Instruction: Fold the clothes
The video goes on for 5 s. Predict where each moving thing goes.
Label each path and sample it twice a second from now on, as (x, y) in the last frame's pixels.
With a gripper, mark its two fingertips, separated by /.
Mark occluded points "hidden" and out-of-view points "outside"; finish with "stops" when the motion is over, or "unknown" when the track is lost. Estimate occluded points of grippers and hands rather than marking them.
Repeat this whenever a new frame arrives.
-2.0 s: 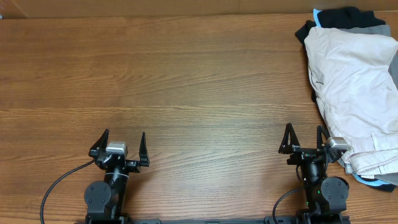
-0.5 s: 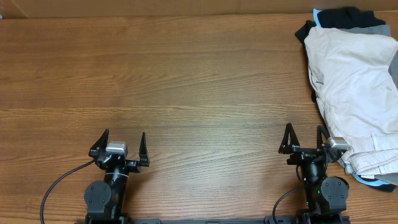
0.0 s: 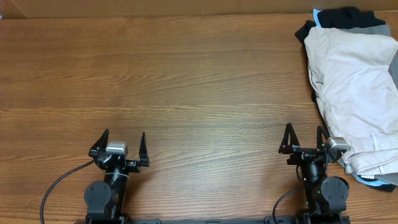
robot's left gripper: (109, 130)/(143, 133) (109, 130)/(143, 133) (109, 130)/(143, 133) (109, 130)/(143, 133) (109, 130)/(143, 133) (109, 130)/(143, 133) (109, 130)/(143, 133) (109, 130)/(143, 133) (109, 130)/(143, 133) (109, 126)/(144, 131) (111, 92)/(146, 97)
robot's right gripper: (289, 124)/(318, 127) (289, 124)/(318, 127) (289, 124)/(318, 127) (289, 124)/(318, 127) (289, 124)/(318, 127) (289, 124)/(318, 127) (292, 124)/(321, 127) (296, 122)/(326, 128) (300, 122)/(333, 127) (315, 96)/(356, 101) (306, 51)/(346, 54)

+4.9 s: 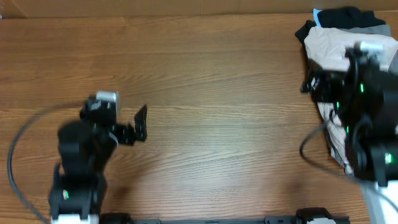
beige shorts: (364, 100) (364, 100) (364, 100) (364, 100) (364, 100) (364, 100) (359, 95) (284, 100) (233, 108) (219, 111) (219, 111)
robot's left gripper: (110, 101)/(145, 106) (123, 82)/(154, 84) (131, 81)/(159, 83) (131, 81)/(159, 83) (129, 81)/(157, 82) (141, 75)/(142, 75) (131, 67)/(139, 66) (90, 72)/(108, 66) (84, 74)/(107, 69) (97, 67)/(122, 67) (168, 57)/(190, 71)
robot's right gripper: (308, 61)/(350, 65) (323, 32)/(360, 39) (397, 83)/outside outside outside (392, 107)/(392, 107) (313, 73)/(313, 74) (205, 84)/(205, 84) (143, 128)/(149, 124) (179, 83)/(204, 81) (251, 57)/(274, 69)

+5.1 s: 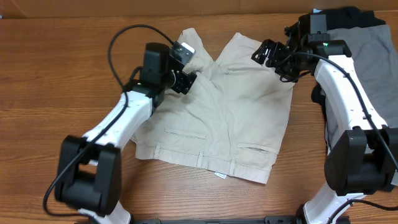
beige shorts: (219, 111) (219, 111) (216, 110) (214, 108) (211, 106) stops
robot's left gripper: (173, 58)/(194, 73) (180, 64)/(194, 76) (160, 39)/(160, 39) (109, 32)/(138, 34) (123, 38)/(154, 42) (120, 47)/(155, 53) (131, 54)/(162, 59) (136, 58)/(165, 63) (136, 57)/(165, 62) stops
robot's right gripper: (253, 58)/(276, 70) (253, 58)/(276, 70) (254, 58)/(277, 70) (255, 56)/(278, 68) (255, 60)/(279, 72) (271, 75)/(299, 88) (271, 63)/(298, 74) (288, 61)/(310, 74) (283, 59)/(298, 68) (288, 30)/(292, 33) (287, 44)/(300, 54)

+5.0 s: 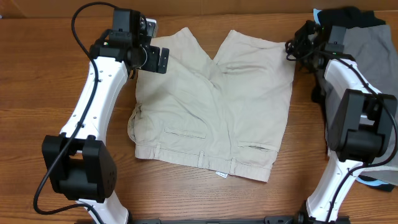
robot's left gripper: (136, 55)/(165, 60) (137, 42)/(167, 49) (154, 21)/(177, 30) (179, 49)/(183, 51) (176, 58)/(178, 58) (183, 42)/(184, 42) (203, 39)/(203, 39) (191, 22)/(202, 27) (152, 1)/(184, 10) (137, 5)/(176, 17) (140, 18)/(176, 28)
robot's right gripper: (287, 44)/(300, 54) (281, 63)/(301, 76) (260, 73)/(282, 83) (263, 73)/(285, 83) (263, 73)/(285, 83) (263, 73)/(285, 83) (263, 73)/(285, 83) (262, 71)/(286, 81) (262, 73)/(286, 83) (247, 106)/(279, 115) (244, 140)/(272, 151)

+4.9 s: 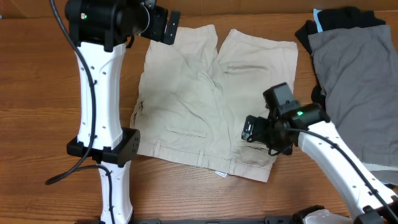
beige shorts: (214, 101) (214, 101) (217, 102) (225, 103) (226, 103) (226, 103) (226, 103) (225, 103) (222, 102) (196, 99) (180, 97)
robot's left gripper: (140, 16)/(176, 26) (144, 24)/(177, 33) (145, 25)/(178, 34) (146, 19)/(178, 28) (145, 20)/(177, 29) (132, 18)/(160, 22) (141, 37)/(163, 40) (160, 50)/(166, 52) (153, 63)/(153, 63) (102, 81)/(103, 81) (80, 94)/(102, 89)
robot's right gripper: (243, 136)/(272, 146) (244, 148)/(268, 159) (256, 146)/(277, 160) (283, 134)/(300, 153) (279, 103)/(298, 120) (270, 100)/(294, 115) (271, 100)/(296, 115) (272, 100)/(296, 115) (272, 100)/(296, 115) (267, 101)/(291, 115) (261, 103)/(285, 117)

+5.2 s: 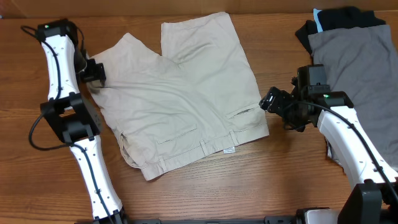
beige shorts: (180, 97) (180, 97) (180, 97) (180, 97) (188, 94) (216, 86) (216, 86) (216, 86) (214, 86) (209, 87) (199, 91)
robot's left gripper: (78, 91)/(104, 83) (47, 35)/(84, 26) (118, 23)/(152, 31) (143, 29)/(174, 39) (143, 26)/(175, 36) (155, 17)/(185, 29) (177, 22)/(201, 32) (179, 41)/(201, 51) (179, 46)/(201, 55) (164, 58)/(187, 64) (141, 77)/(167, 80)
robot's right gripper: (261, 104)/(284, 119) (263, 106)/(287, 120) (253, 113)/(278, 125) (254, 125)/(271, 133) (268, 117)/(268, 117) (304, 82)/(307, 84) (290, 69)/(315, 83) (272, 74)/(297, 86) (264, 78)/(289, 89) stops

